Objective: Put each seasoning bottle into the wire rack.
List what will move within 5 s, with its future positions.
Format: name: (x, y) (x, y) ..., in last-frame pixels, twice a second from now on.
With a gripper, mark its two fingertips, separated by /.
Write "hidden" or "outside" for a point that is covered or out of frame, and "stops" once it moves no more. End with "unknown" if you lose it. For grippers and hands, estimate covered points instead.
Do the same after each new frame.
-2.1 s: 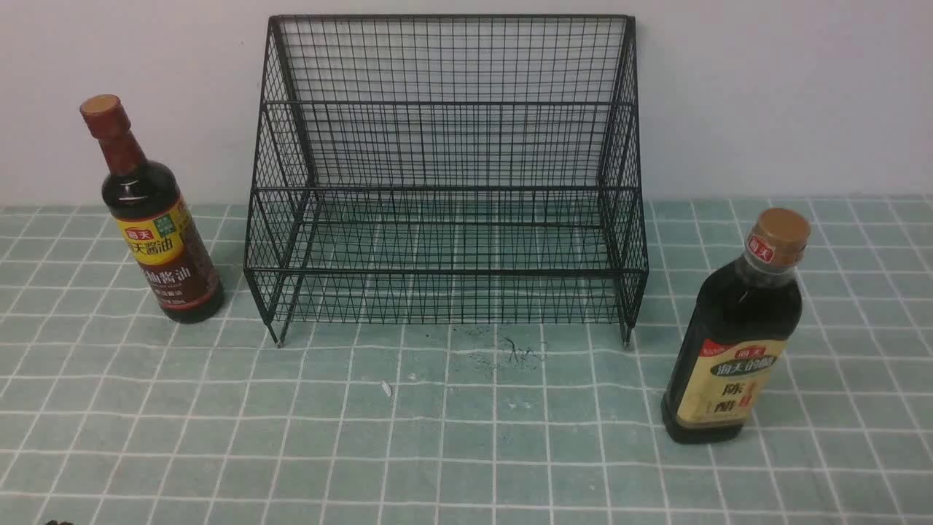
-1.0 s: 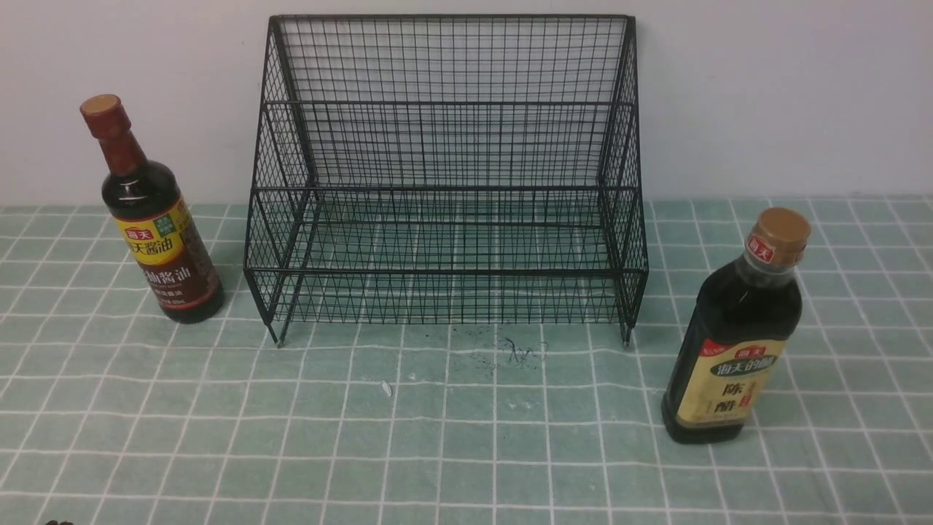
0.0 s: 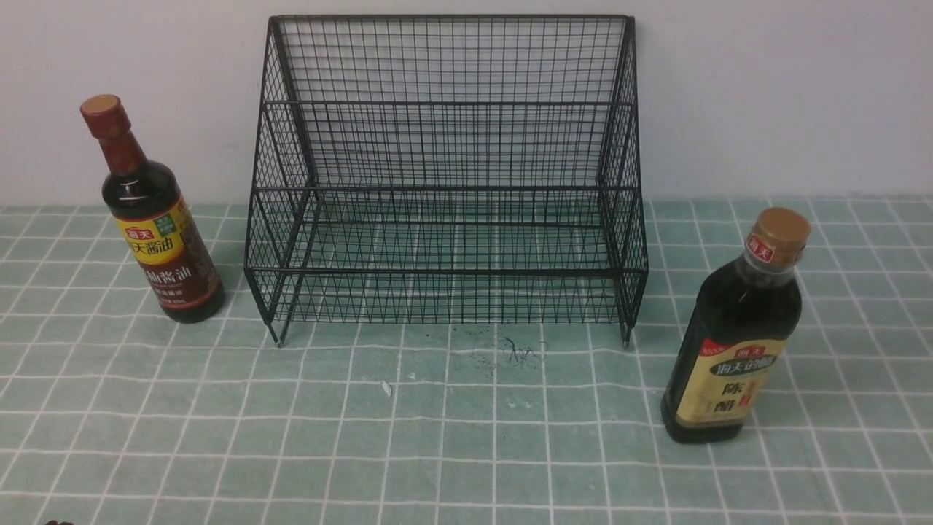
dark vinegar bottle with beige label: (736, 332) (736, 332) (735, 334) (732, 309) (723, 175) (569, 134) (582, 183) (596, 203) stops
right gripper: outside (762, 178)/(828, 156) (747, 229)/(782, 197) (726, 258)/(717, 214) (729, 70)/(701, 32) (539, 38)/(548, 6) (541, 99)/(569, 59) (551, 124)/(583, 83) outside outside outside

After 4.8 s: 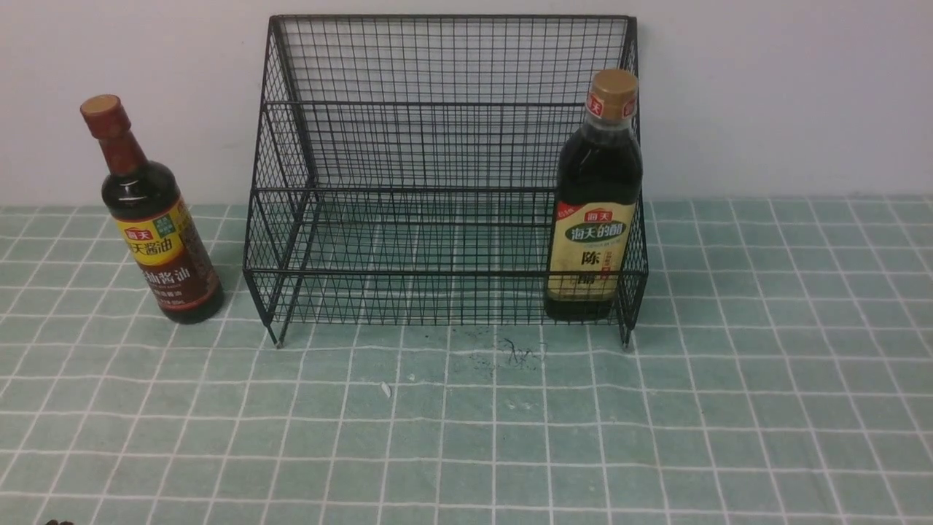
left gripper: (51, 522)/(67, 524) (51, 522)/(67, 524) (51, 522)/(67, 524) (51, 522)/(67, 524) (51, 522)/(67, 524) (48, 521)/(64, 522) outside outside outside (106, 84)/(146, 134) (93, 76)/(140, 120)

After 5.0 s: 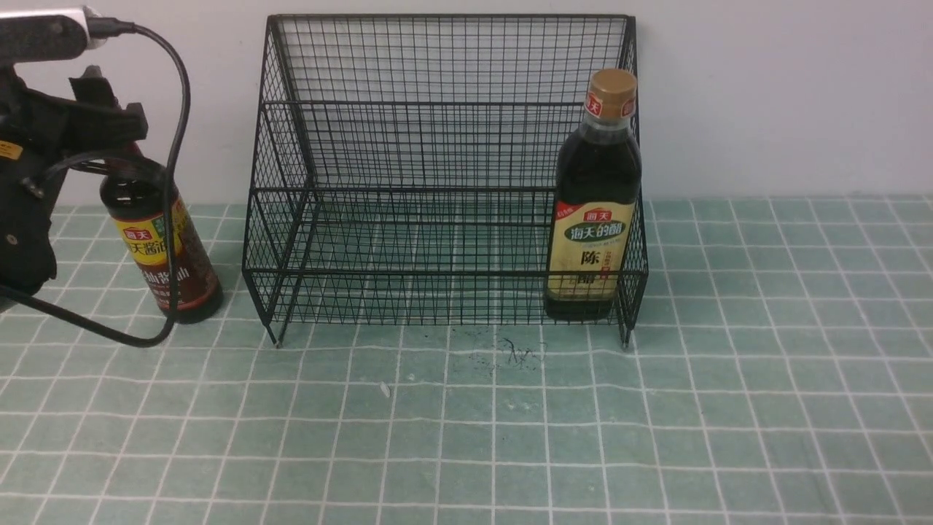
soy sauce bottle with yellow and brown label: (155, 222) (155, 222) (155, 222) (155, 222) (129, 106) (244, 50) (327, 87) (352, 142) (363, 158) stops
left gripper: (93, 76)/(140, 120) (105, 86)/(150, 127) (122, 109)/(165, 144) (133, 130)/(180, 162) outside outside outside (328, 35)/(378, 70) (341, 22)/(376, 58) (290, 4)/(321, 16) (182, 23)/(220, 58)

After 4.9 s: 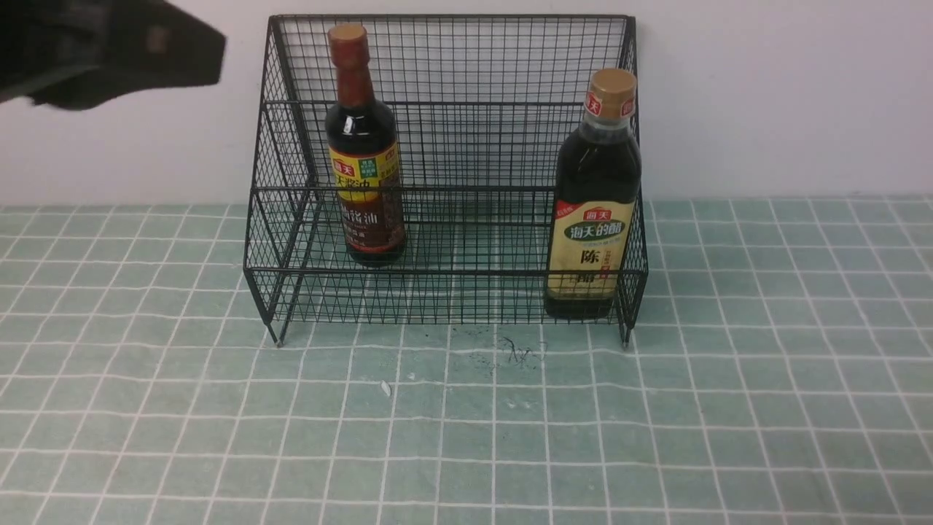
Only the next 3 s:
left gripper: (182, 23)/(220, 58) outside outside outside (45, 521)/(63, 521) stops

